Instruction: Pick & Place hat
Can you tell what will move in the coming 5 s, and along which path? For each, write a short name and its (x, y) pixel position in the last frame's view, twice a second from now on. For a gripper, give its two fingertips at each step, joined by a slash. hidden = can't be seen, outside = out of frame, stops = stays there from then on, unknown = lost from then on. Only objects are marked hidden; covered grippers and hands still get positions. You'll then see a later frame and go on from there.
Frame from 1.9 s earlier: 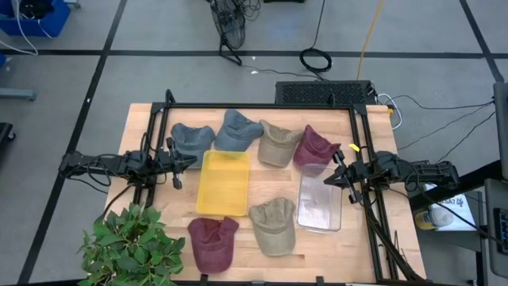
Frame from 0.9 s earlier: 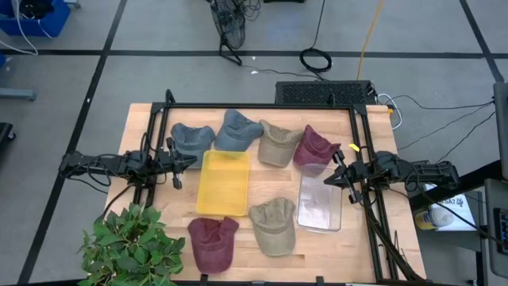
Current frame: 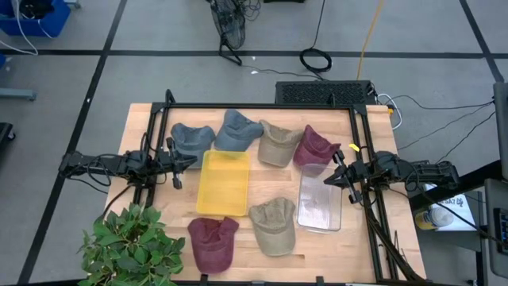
robot's right gripper: (322, 184)/(322, 184) (322, 184)/(322, 184) (323, 183)/(323, 183) (324, 180)/(324, 180) (327, 149)/(327, 149) (319, 136)/(319, 136) (320, 130)/(320, 130) (318, 141)/(320, 135) (319, 151)/(321, 141) stops

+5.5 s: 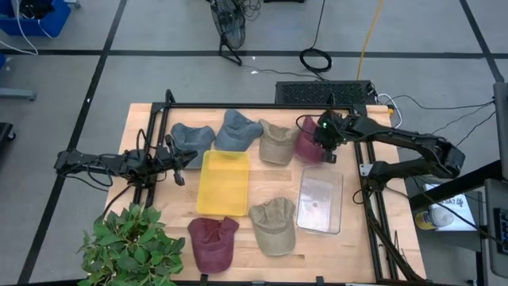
maroon cap: (312, 141) (309, 134) (307, 167) (311, 185) (315, 187) (318, 191) stops
robot's right gripper: (319, 142)/(319, 142) (322, 134)/(322, 134) (321, 170)/(321, 170) (324, 188)/(324, 188) (326, 191)/(326, 191) (329, 198)/(329, 198) (330, 200)/(329, 197) (327, 195)/(326, 183) (323, 177)/(323, 177) (334, 176)/(334, 176) (332, 168)/(332, 168)

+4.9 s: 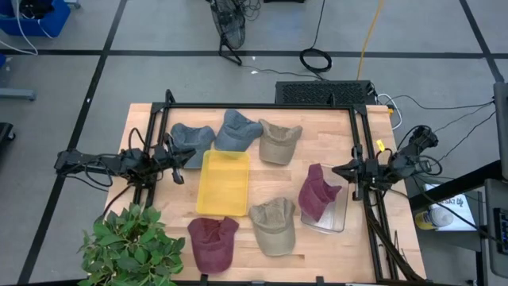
robot's left gripper: (196, 149)/(197, 151) (195, 147)/(196, 149) (196, 150)/(197, 153) (205, 161)/(205, 164) (228, 184)/(228, 186) (229, 205)/(229, 210) (222, 226)/(221, 239) (216, 236)/(215, 250) (219, 236)/(217, 250) (219, 240)/(217, 253) (220, 257)/(219, 258)
robot's right gripper: (333, 168)/(333, 168) (331, 161)/(331, 161) (325, 159)/(325, 159) stops

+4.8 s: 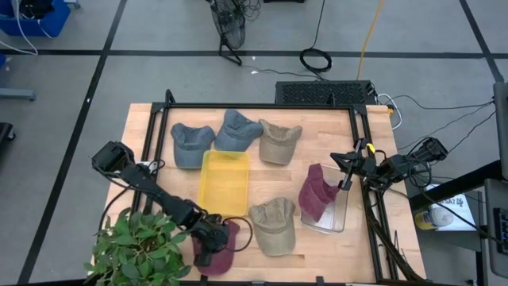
maroon cap: (214, 247) (225, 249) (246, 205) (267, 162) (285, 161) (292, 167) (289, 170) (288, 170) (288, 169) (287, 162) (287, 151)
robot's left gripper: (220, 251)/(219, 254) (224, 252)/(223, 253) (242, 214)/(241, 214) (265, 161)/(265, 162) (292, 167)/(292, 168) (291, 181)/(291, 181) (286, 176)/(286, 176) (284, 175)/(284, 176) (283, 176)/(283, 177) (281, 171)/(280, 175) (261, 167)/(260, 179)
robot's right gripper: (328, 157)/(328, 157) (328, 157)/(328, 157) (328, 157)/(328, 157) (330, 155)/(330, 155) (329, 156)/(329, 156) (327, 158)/(328, 155) (303, 167)/(305, 158) (288, 172)/(287, 164) (285, 171)/(285, 167) (286, 167)/(286, 167) (299, 155)/(299, 155)

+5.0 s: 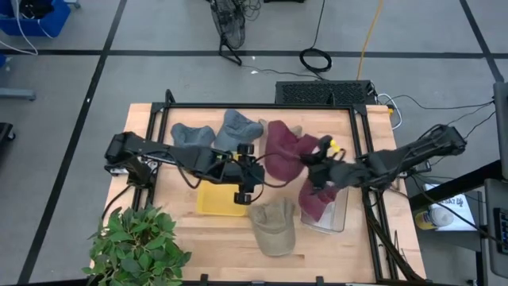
maroon cap: (317, 193) (317, 193) (317, 193) (319, 190) (321, 183) (318, 184) (318, 184) (318, 184) (319, 184) (317, 188) (313, 190)
maroon cap: (287, 151) (309, 169) (322, 184) (325, 195) (326, 191) (325, 198) stops
robot's right gripper: (299, 155)/(299, 155) (322, 168)/(322, 168) (333, 188)/(333, 188) (336, 197)/(336, 197) (336, 201)/(336, 200) (336, 210)/(336, 204) (334, 196)/(334, 195) (336, 207)/(336, 207) (326, 185)/(326, 185) (321, 180)/(321, 180) (319, 183)/(319, 183)

